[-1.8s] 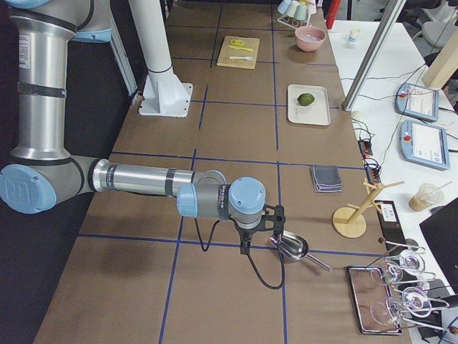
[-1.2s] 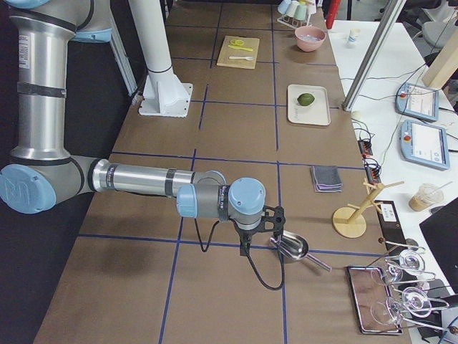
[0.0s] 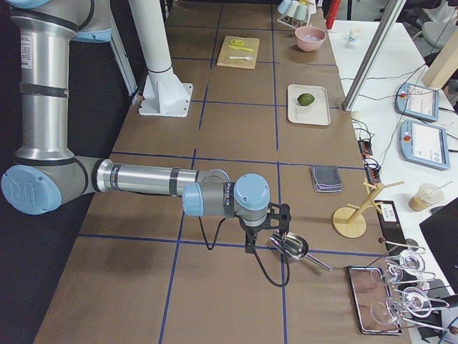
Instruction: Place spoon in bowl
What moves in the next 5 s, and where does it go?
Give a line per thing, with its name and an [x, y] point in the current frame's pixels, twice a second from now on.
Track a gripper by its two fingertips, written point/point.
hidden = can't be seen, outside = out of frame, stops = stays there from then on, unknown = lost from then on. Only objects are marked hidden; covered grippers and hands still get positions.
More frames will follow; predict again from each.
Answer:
light green bowl: hidden hidden hidden [250, 197] [251, 192] [253, 186] [253, 169] [251, 135] [250, 102] [248, 93] [246, 94]
robot's right gripper: [254, 219]/[251, 245] [260, 203]/[257, 226] [255, 192]/[252, 213] [249, 195]/[247, 215] [247, 197]/[246, 213] [248, 203]/[248, 204] [256, 175]/[256, 176] [262, 130]/[262, 130] [248, 101]/[248, 102] [245, 100]/[245, 101] [243, 101]/[243, 101]

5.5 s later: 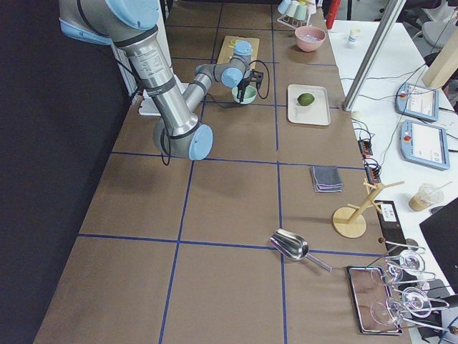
robot's left gripper: outside outside outside [254, 6]/[252, 12] [247, 29]/[246, 35] [246, 46]/[245, 53] [243, 51]/[242, 58] [242, 52]/[241, 59] [243, 53]/[241, 59] stops
robot's right gripper: [242, 99]/[241, 101] [244, 93]/[241, 103] [247, 88]/[244, 101] [257, 95]/[255, 108] [265, 112]/[266, 126] [269, 127]/[272, 143] stops

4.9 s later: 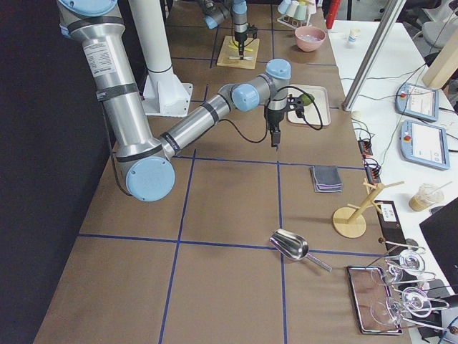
white spoon: [241, 58] [240, 55] [239, 56] [238, 64] hidden hidden hidden hidden hidden hidden [238, 98]
robot's left gripper: [242, 56]/[242, 58] [241, 55]/[241, 56] [241, 53]/[241, 54] [237, 71]/[237, 72] [237, 91]/[237, 92] [237, 92]/[238, 93] [236, 87]/[239, 95] [238, 74]/[241, 82] [252, 37]/[252, 45] [261, 10]/[259, 16] outside/[259, 3]
robot's right gripper: [270, 130]/[274, 146] [270, 130]/[274, 145] [270, 130]/[274, 146] [270, 131]/[273, 147] [270, 131]/[273, 147] [270, 131]/[273, 146] [270, 130]/[273, 146] [270, 132]/[273, 147] [269, 148]/[273, 166] [256, 196]/[262, 220] [248, 217]/[252, 243]

